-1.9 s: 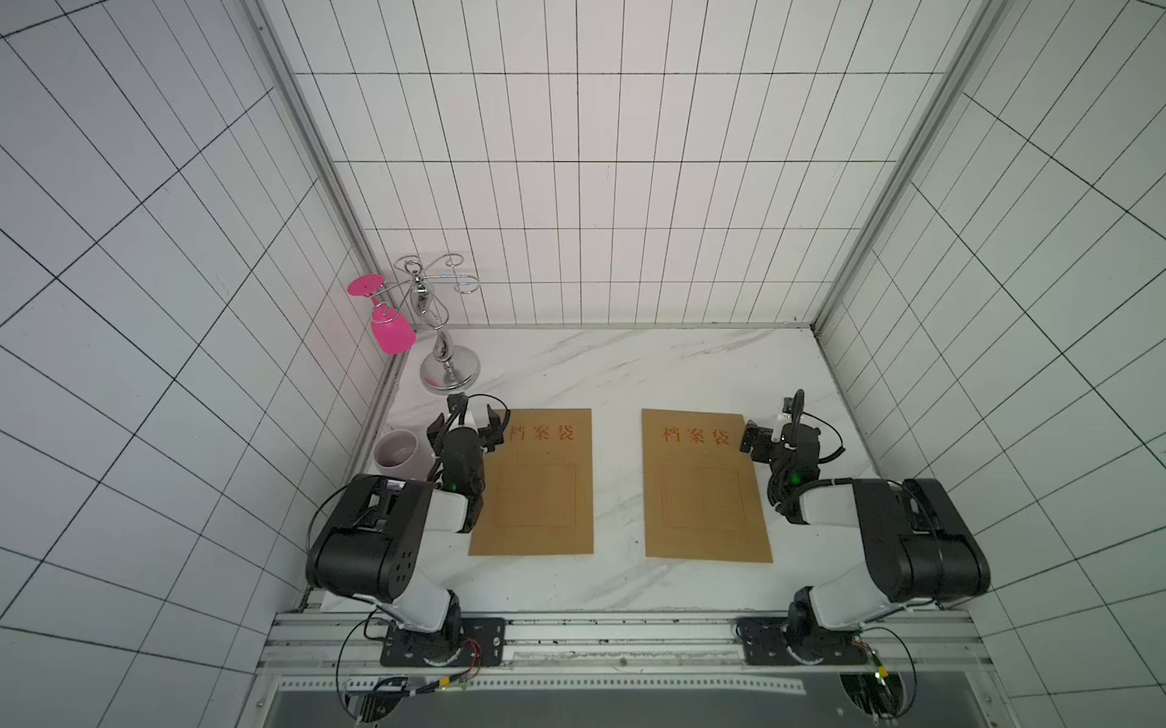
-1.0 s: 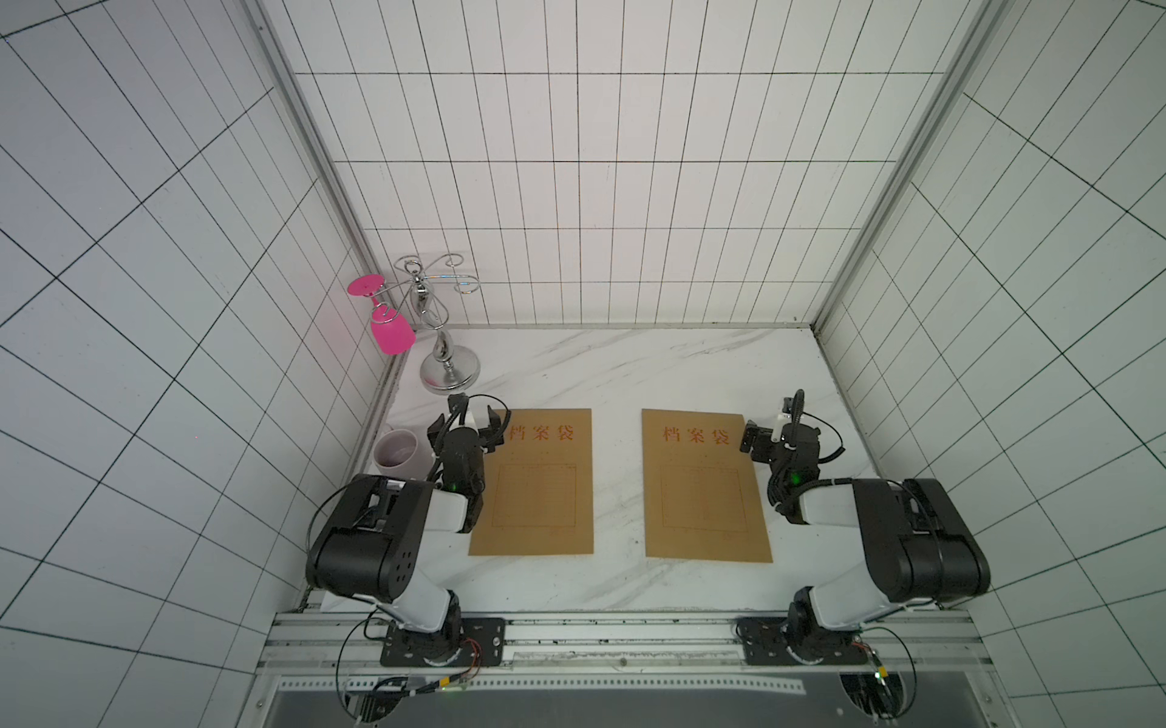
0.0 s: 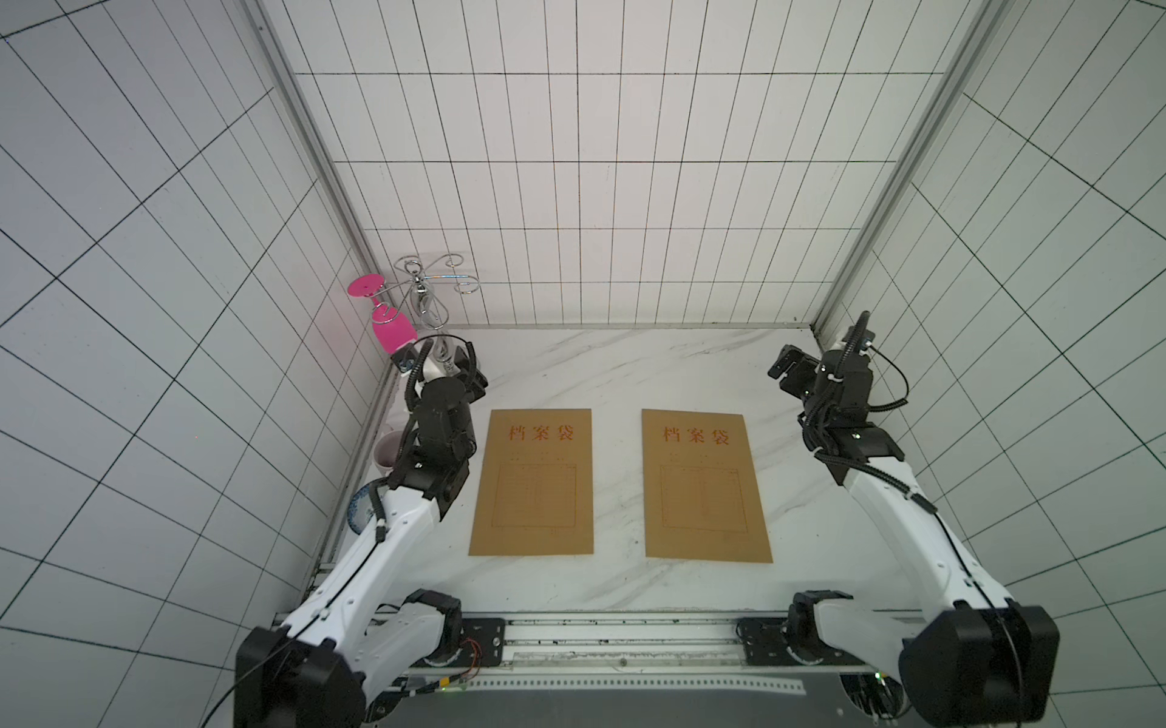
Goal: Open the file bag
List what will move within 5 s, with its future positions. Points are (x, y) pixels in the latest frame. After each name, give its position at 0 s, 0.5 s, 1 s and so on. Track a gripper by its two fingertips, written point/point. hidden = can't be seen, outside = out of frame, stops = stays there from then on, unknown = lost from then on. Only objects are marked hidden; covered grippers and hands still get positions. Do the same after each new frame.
brown paper file bag: (537, 480) (537, 480) (537, 480) (537, 480) (544, 482) (548, 484) (548, 483) (548, 479) (550, 476) (595, 430) (620, 420)
robot's left gripper: (429, 372)/(462, 353) (511, 459)/(539, 449) (495, 481)/(496, 481) (497, 495)/(498, 495) (506, 497)/(507, 496) (504, 494)/(514, 486) (505, 492)/(506, 492) (504, 494)/(504, 493) (511, 491)/(512, 490) (551, 376)/(587, 371) (601, 367)/(642, 369)
robot's right gripper: (786, 351)/(830, 375) (667, 454)/(695, 457) (595, 498)/(618, 502) (586, 523)/(609, 530) (586, 527)/(606, 536) (603, 533)/(628, 546) (590, 533)/(610, 546) (593, 516)/(606, 527) (597, 501)/(598, 502) (616, 453)/(617, 453) (649, 459)/(650, 458)

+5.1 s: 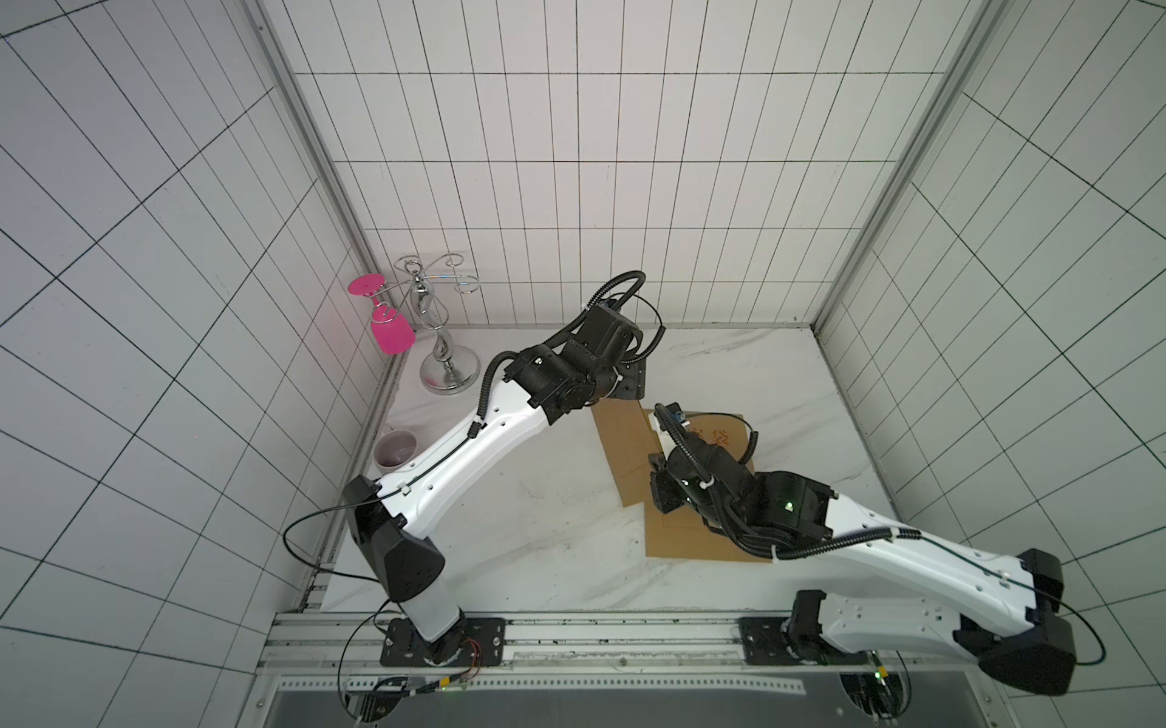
brown paper file bag: (623, 420) (627, 419) (621, 404) (610, 397) (606, 391) (623, 373) (639, 395) (643, 399) (644, 403) stops
robot's left gripper: (605, 372)/(642, 374) (611, 372)/(631, 372) (605, 362)/(612, 360) (598, 355)/(599, 354) (583, 365)/(585, 366) (573, 355)/(573, 356) (578, 368)/(578, 369) (582, 363)/(582, 363) (585, 351)/(586, 357) (594, 367)/(595, 371) (593, 377)/(593, 378)
robot's right gripper: (651, 459)/(652, 458) (655, 459)/(656, 459) (652, 459)/(654, 459) (637, 476)/(683, 450) (683, 422)/(727, 412) (705, 375)/(711, 371) (718, 362)/(711, 356) (708, 374)/(707, 373) (705, 383)/(705, 383) stops

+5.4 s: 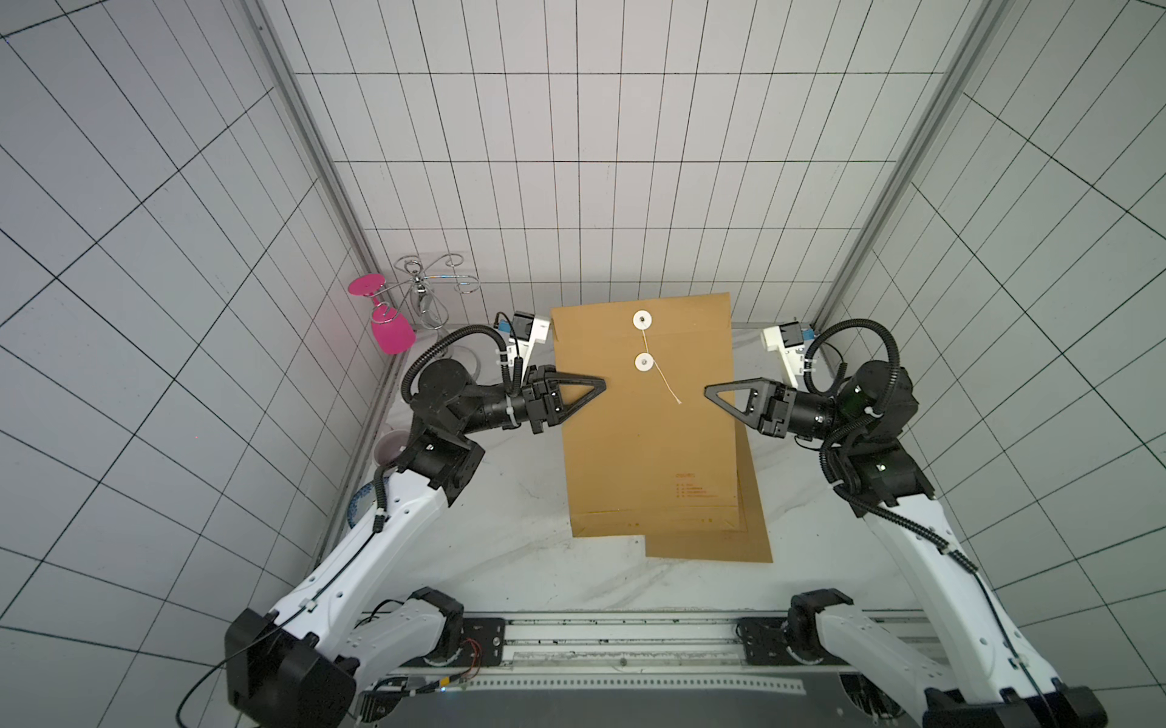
brown paper file bag: (649, 415) (649, 419) (624, 410) (641, 442) (629, 420) (624, 419) (626, 416) (624, 411) (624, 409) (627, 409) (630, 399)
robot's left gripper: (601, 379)/(603, 383) (600, 376)/(602, 381) (595, 380)/(595, 380) (611, 414)/(612, 416) (612, 410)/(613, 412) (617, 416)/(617, 417) (610, 405)/(611, 406) (616, 406)/(617, 407) (613, 404)/(614, 406) (607, 391)/(608, 393) (614, 392)/(615, 394)
robot's right gripper: (706, 388)/(706, 388) (707, 393)/(707, 393) (708, 395)/(713, 395) (676, 438)/(702, 422) (647, 437)/(664, 421) (643, 426)/(656, 413) (654, 424)/(677, 399) (634, 426)/(650, 407) (649, 419)/(670, 395) (678, 424)/(699, 396) (647, 413)/(660, 398)

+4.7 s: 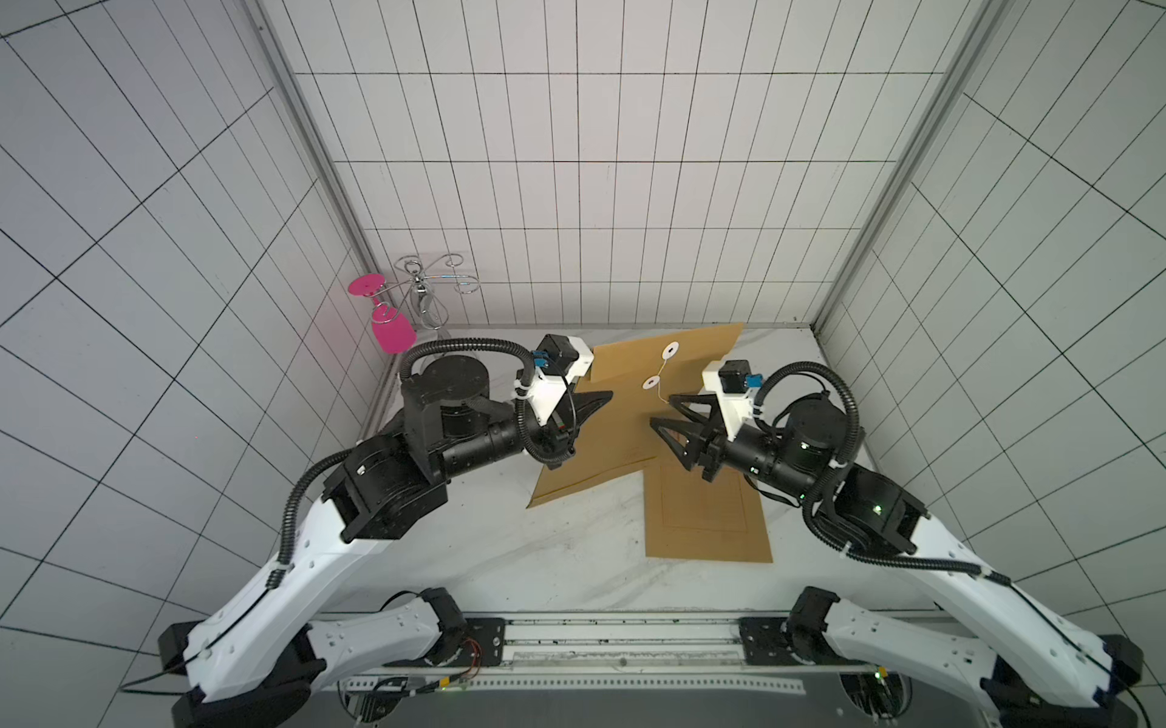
robot's right gripper: (652, 420)/(669, 400) (652, 409)/(665, 394) (658, 405)/(674, 386) (663, 410)/(686, 382) (658, 416)/(680, 390) (654, 410)/(666, 395) (653, 402)/(659, 394) (669, 388)/(670, 387) (691, 383)/(692, 382) (639, 414)/(640, 413) (690, 419)/(691, 418)

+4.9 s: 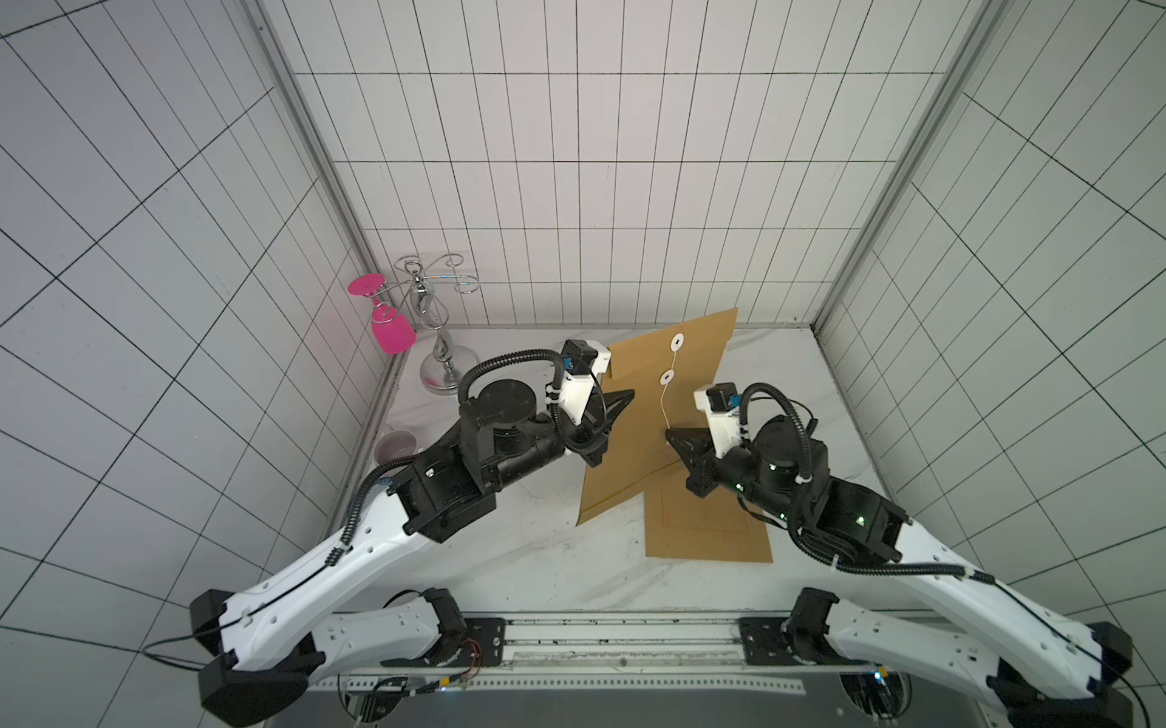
brown paper file bag: (652, 409) (630, 417) (629, 432) (610, 424) (605, 430) (604, 431) (603, 431) (603, 444) (609, 459) (599, 451) (598, 444)
robot's left gripper: (630, 392)/(631, 393) (618, 399)/(619, 399) (608, 409)/(608, 409) (591, 404)/(592, 404) (577, 405)/(577, 405) (579, 404)/(580, 405) (580, 404)/(580, 405) (582, 414)/(583, 414) (584, 421)/(585, 421) (574, 413)/(575, 414) (571, 410)/(572, 410)
robot's right gripper: (668, 432)/(669, 431) (714, 368)/(715, 367) (636, 378)/(637, 378) (619, 411)/(620, 410) (609, 423)/(609, 423) (599, 461)/(600, 461) (650, 444)/(651, 444) (691, 376)/(692, 376) (634, 359)/(635, 359) (581, 429)/(582, 429) (629, 489)/(630, 489)

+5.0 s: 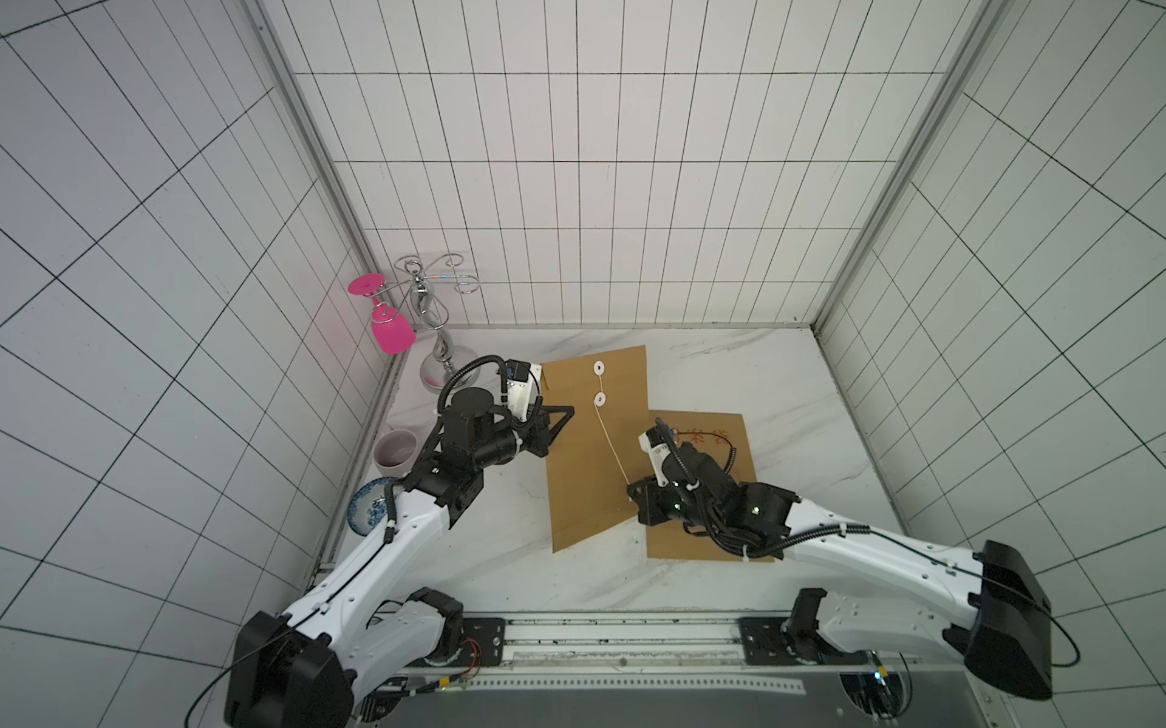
robot's left gripper: (571, 410)/(572, 410) (570, 412)/(571, 413) (571, 412)/(572, 412) (572, 411)/(572, 411) (569, 408)/(569, 409) (564, 406)/(565, 406) (566, 408)/(567, 408) (568, 400)/(569, 401) (570, 403)/(570, 403) (571, 405)/(571, 405) (551, 394)/(552, 394)
robot's right gripper: (629, 489)/(630, 489) (703, 439)/(704, 439) (660, 336)/(661, 336) (587, 324)/(588, 324) (554, 425)/(555, 424) (631, 521)/(631, 521) (716, 469)/(717, 470) (678, 293)/(678, 293) (639, 263)/(648, 268) (671, 321)/(701, 344) (682, 374)/(719, 386)

